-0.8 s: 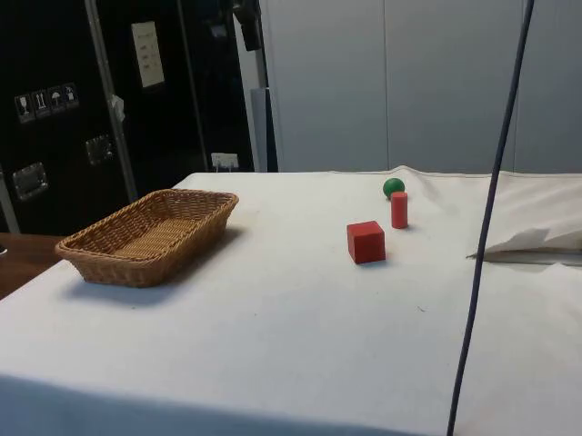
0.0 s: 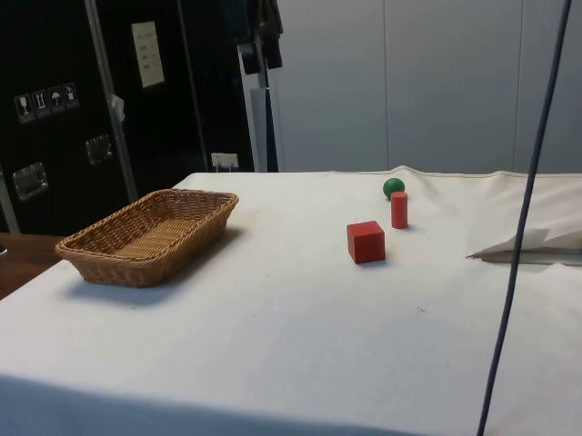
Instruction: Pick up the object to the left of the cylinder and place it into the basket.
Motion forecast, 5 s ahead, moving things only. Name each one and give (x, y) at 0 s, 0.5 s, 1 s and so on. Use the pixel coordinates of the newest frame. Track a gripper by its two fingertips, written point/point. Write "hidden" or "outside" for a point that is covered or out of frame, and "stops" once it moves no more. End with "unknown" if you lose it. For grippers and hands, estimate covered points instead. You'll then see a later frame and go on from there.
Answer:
black robot gripper: (252, 71)/(275, 65) (273, 86)/(290, 81) (290, 104)/(302, 98) (303, 120)/(310, 114) (314, 133)/(317, 126) (322, 147)/(321, 138) (336, 171)/(331, 158) (351, 199)/(344, 181) (361, 221)/(354, 199) (370, 239)/(361, 213) (371, 245)/(366, 228)

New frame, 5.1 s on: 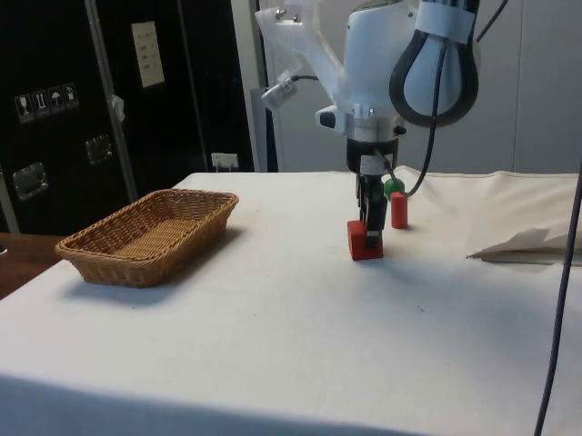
red cube: (365, 239) (349, 229) (331, 217) (306, 201) (280, 186) (253, 178) (224, 175) (195, 171) (181, 189) (167, 207) (163, 220)
black robot gripper: (371, 245)/(366, 231) (355, 235)/(352, 221) (337, 223)/(335, 209) (311, 206)/(310, 194) (284, 192)/(285, 180) (256, 185)/(259, 173) (226, 180)/(230, 169) (195, 176)/(201, 165) (180, 194)/(187, 183) (165, 213)/(174, 200) (160, 226)/(170, 213)

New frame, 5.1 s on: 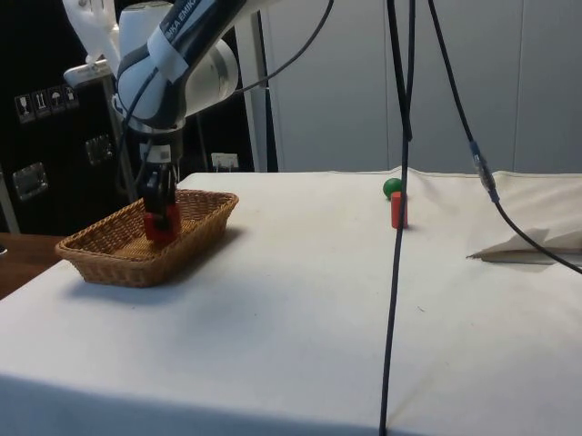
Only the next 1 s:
black robot gripper: (159, 228)/(169, 215) (156, 225)/(172, 201) (153, 205)/(169, 184)

